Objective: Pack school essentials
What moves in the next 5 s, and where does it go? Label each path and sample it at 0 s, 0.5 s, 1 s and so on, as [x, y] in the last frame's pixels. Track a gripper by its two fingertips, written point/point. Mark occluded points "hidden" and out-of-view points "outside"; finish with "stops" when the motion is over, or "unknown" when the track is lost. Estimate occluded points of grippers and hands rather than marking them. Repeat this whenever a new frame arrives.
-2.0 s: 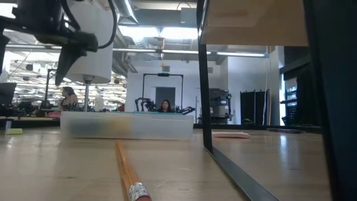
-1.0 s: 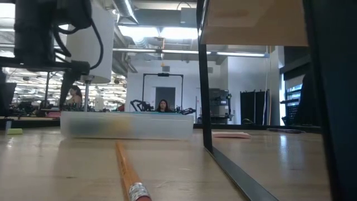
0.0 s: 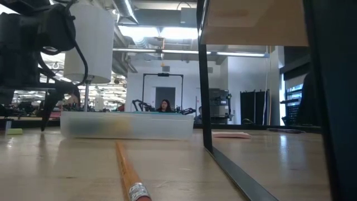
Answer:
yellow-green eraser: [14, 131] [14, 131] [14, 131] [14, 131] [14, 131] [13, 131] [12, 132] [26, 125] [46, 99] [69, 90] [94, 96]
robot's left gripper: outside/[43, 131] outside/[42, 131] outside/[38, 131] [3, 133]/[32, 132] [8, 133]/[27, 132] [6, 133]/[21, 133] [10, 133]/[23, 133] [24, 128]/[35, 127] [42, 103]/[49, 102] [72, 85]/[70, 83] [103, 86]/[101, 83]

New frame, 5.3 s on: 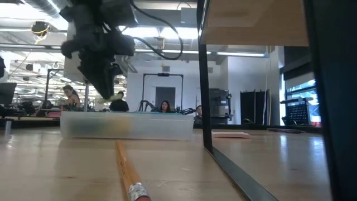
yellow-green eraser: [109, 99] [111, 105] [112, 109] [112, 109] [112, 113] hidden hidden hidden hidden hidden hidden
robot's left gripper: [111, 100]/[108, 99] [111, 111]/[108, 111] [112, 111]/[108, 111] [112, 111]/[108, 111] [111, 115]/[107, 115] [111, 117]/[107, 117] [113, 115]/[106, 116] [130, 85]/[129, 82] [118, 66]/[117, 57] [86, 42]/[63, 24] [93, 58]/[62, 48]

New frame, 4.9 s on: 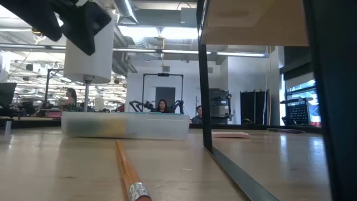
robot's left gripper: [89, 53]/[57, 40] [96, 60]/[65, 53] [99, 58]/[67, 52] [90, 57]/[53, 47] [105, 56]/[72, 47] [110, 68]/[65, 64] [129, 122]/[88, 130] [132, 121]/[94, 129] [138, 141]/[98, 151] [135, 146]/[94, 157] [132, 151]/[93, 162]

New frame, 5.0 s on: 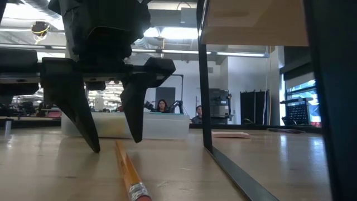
orange pencil: [130, 175] [130, 175] [130, 175] [130, 175] [131, 176] [132, 177] [149, 174] [166, 168] [157, 153] [137, 122] [134, 93]
robot's left gripper: [132, 151]/[93, 162] [130, 152]/[94, 162] [131, 152]/[96, 162] [117, 146]/[82, 151] [117, 145]/[94, 149] [113, 150]/[102, 152] [107, 153]/[102, 154] [104, 154]/[101, 155] [90, 143]/[87, 144] [87, 117]/[84, 117] [87, 94]/[85, 94]

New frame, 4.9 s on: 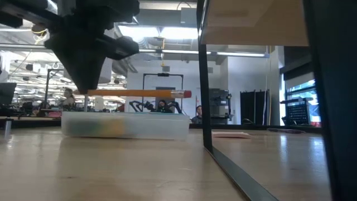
orange pencil: [136, 93] [127, 94] [96, 108] [72, 110] [75, 92] [90, 76] [108, 83] [123, 90] [139, 94] [135, 108] [139, 110]
robot's left gripper: [90, 95]/[87, 95] [78, 95]/[75, 95] [41, 108]/[38, 108] [10, 107]/[6, 107] [18, 89]/[15, 89] [51, 73]/[49, 73] [65, 85]/[64, 85] [95, 89]/[94, 89] [114, 93]/[114, 93] [107, 109]/[106, 109] [111, 114]/[110, 114]

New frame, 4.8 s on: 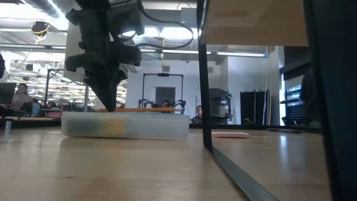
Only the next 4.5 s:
robot's left gripper: [113, 111]/[112, 111] [110, 115]/[109, 115] [115, 112]/[112, 113] [129, 91]/[128, 90] [124, 81]/[122, 79] [125, 49]/[124, 44] [126, 49]/[126, 44] [129, 51]/[130, 48] [130, 51]/[131, 49] [135, 52]/[137, 50]
robot's right gripper: outside outside outside outside outside/[226, 3] [264, 25]/[271, 27] [277, 65]/[284, 65] [282, 85]/[290, 84] [284, 104]/[293, 103] [280, 106]/[290, 105]

